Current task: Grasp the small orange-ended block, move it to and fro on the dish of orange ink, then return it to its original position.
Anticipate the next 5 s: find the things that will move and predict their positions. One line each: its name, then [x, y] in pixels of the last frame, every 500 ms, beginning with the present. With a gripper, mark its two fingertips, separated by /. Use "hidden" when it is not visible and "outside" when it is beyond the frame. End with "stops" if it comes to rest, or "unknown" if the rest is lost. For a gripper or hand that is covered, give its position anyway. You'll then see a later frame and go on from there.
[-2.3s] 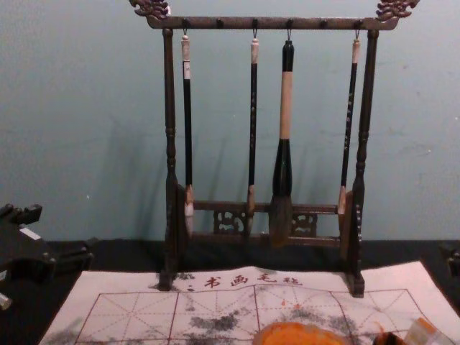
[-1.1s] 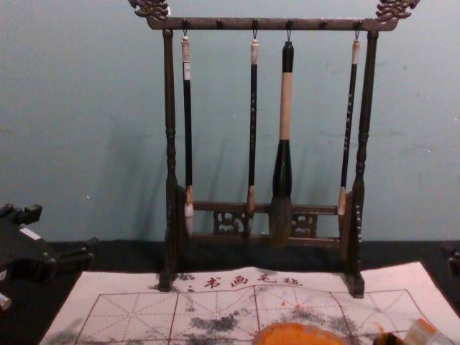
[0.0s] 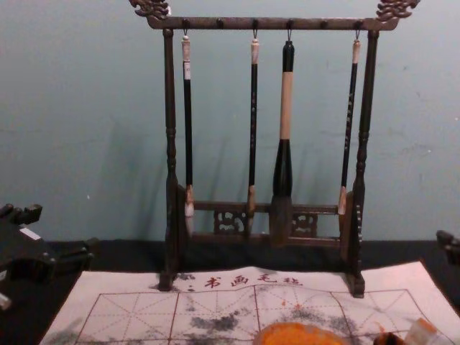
small orange-ended block: [417, 338] [417, 338] [417, 338] [417, 338] [417, 338] [417, 338] [417, 338] [416, 338] [415, 339] [414, 336] [410, 323]
robot's right gripper: [444, 236]/outside [428, 256]/outside [412, 316]/[458, 282] [407, 344]/[452, 315] outside/[450, 322] outside/[450, 322] [412, 344]/[442, 326] [426, 339]/[435, 333] [431, 338]/[434, 335] [432, 334]/[436, 331] [434, 318]/[437, 316]

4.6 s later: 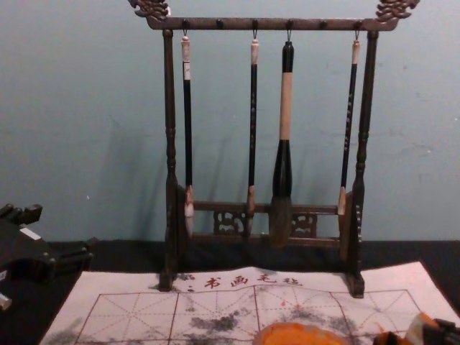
small orange-ended block: [414, 336] [409, 320] [398, 267] [361, 264] [324, 298] [301, 316] [301, 323] [307, 323] [321, 321] [318, 327] [314, 332]
robot's right gripper: [433, 331]/[437, 329] [433, 311]/[437, 309] [426, 251]/[430, 249] [378, 244]/[381, 241] [338, 281]/[341, 277] [312, 298]/[315, 294] [311, 307]/[314, 302] [316, 307]/[319, 302] [333, 306]/[336, 302] [344, 317]/[347, 312] [337, 327]/[340, 322]

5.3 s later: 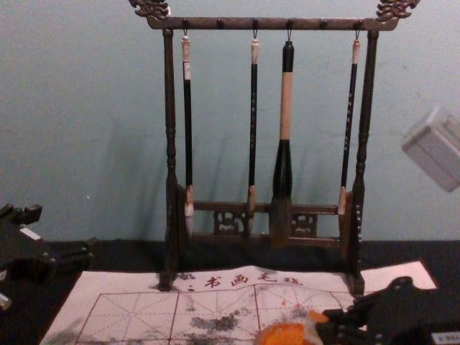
small orange-ended block: [313, 336] [319, 332] [326, 328] [332, 324] [329, 332] [318, 333] [301, 329] [311, 321] [322, 322] [323, 329] [316, 328]
robot's right gripper: [326, 327]/[329, 322] [311, 321]/[313, 316] [319, 308]/[322, 304] [343, 308]/[345, 304] [346, 321]/[349, 317] [327, 324]/[329, 320] [311, 317]/[314, 312] [321, 303]/[323, 299] [332, 306]/[335, 302] [333, 319]/[335, 314] [320, 324]/[323, 319]

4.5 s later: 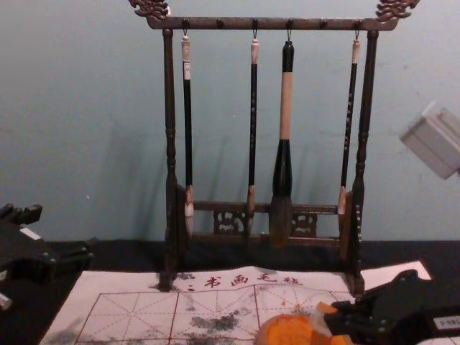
small orange-ended block: [323, 329] [316, 328] [308, 327] [301, 326] [316, 326] [331, 326] [325, 334] [308, 337] [333, 311] [361, 283] [389, 283]
dish of orange ink: [306, 336] [304, 338] [302, 339] [300, 340] [300, 340] [300, 340] [299, 340] [293, 342] stops
robot's right gripper: [333, 319]/[335, 314] [320, 324]/[323, 319] [308, 320]/[311, 315] [311, 310]/[314, 306] [326, 306]/[329, 302] [341, 312]/[344, 308] [337, 327]/[340, 323] [320, 330]/[322, 325] [315, 304]/[318, 300] [361, 264]/[364, 261] [419, 260]/[422, 257]

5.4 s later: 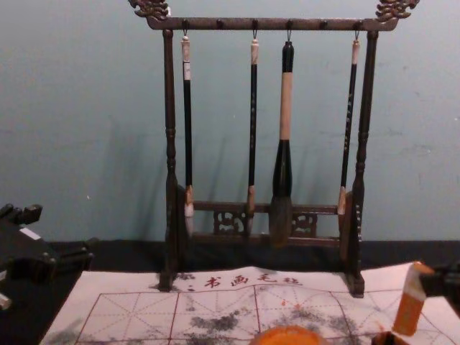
small orange-ended block: [413, 299] [410, 318] [405, 332] [404, 338] [404, 339] [408, 337] stops
robot's right gripper: [429, 281]/[432, 277] [425, 302]/[428, 299] [417, 323]/[420, 320] [416, 333]/[419, 330] [416, 333]/[419, 329] [408, 338]/[420, 323] outside/[426, 313] [393, 271]/[436, 235] outside outside outside

